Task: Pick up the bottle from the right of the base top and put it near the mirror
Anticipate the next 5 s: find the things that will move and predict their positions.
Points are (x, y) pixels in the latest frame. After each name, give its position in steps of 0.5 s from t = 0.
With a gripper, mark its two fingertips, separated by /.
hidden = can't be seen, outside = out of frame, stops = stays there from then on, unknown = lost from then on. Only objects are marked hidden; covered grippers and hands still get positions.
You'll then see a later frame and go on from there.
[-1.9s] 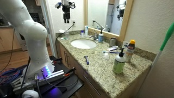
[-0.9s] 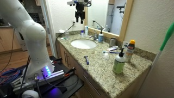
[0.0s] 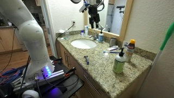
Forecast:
gripper: (97, 28)/(93, 28) (102, 30)/(98, 30) (107, 33)/(100, 33) (118, 36)/(111, 34) (120, 39)/(111, 36) (132, 49)/(119, 44) (129, 49)/(118, 44) (127, 54)/(117, 49) (128, 56)/(117, 51) (127, 58)/(117, 52) (126, 56)/(117, 51)

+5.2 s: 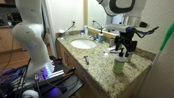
green soap pump bottle: (119, 63) (119, 63) (119, 62) (120, 51) (117, 37) (108, 30) (104, 30) (102, 30) (101, 30) (103, 33) (103, 35)
gripper: (127, 57)/(117, 51) (125, 57)/(117, 53) (122, 57)/(119, 55) (122, 47)/(119, 46) (120, 28)/(116, 27) (110, 25)/(107, 24) (106, 23)/(103, 23) (101, 25)/(99, 25) (102, 25)/(100, 25) (103, 29)/(102, 28) (104, 31)/(102, 30)

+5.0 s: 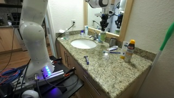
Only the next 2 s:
green soap pump bottle: (103, 35) (105, 38) (105, 39) stops
gripper: (104, 31)/(102, 30) (105, 34)/(104, 33) (106, 35)/(105, 35) (108, 33)/(106, 31) (109, 24)/(104, 23)

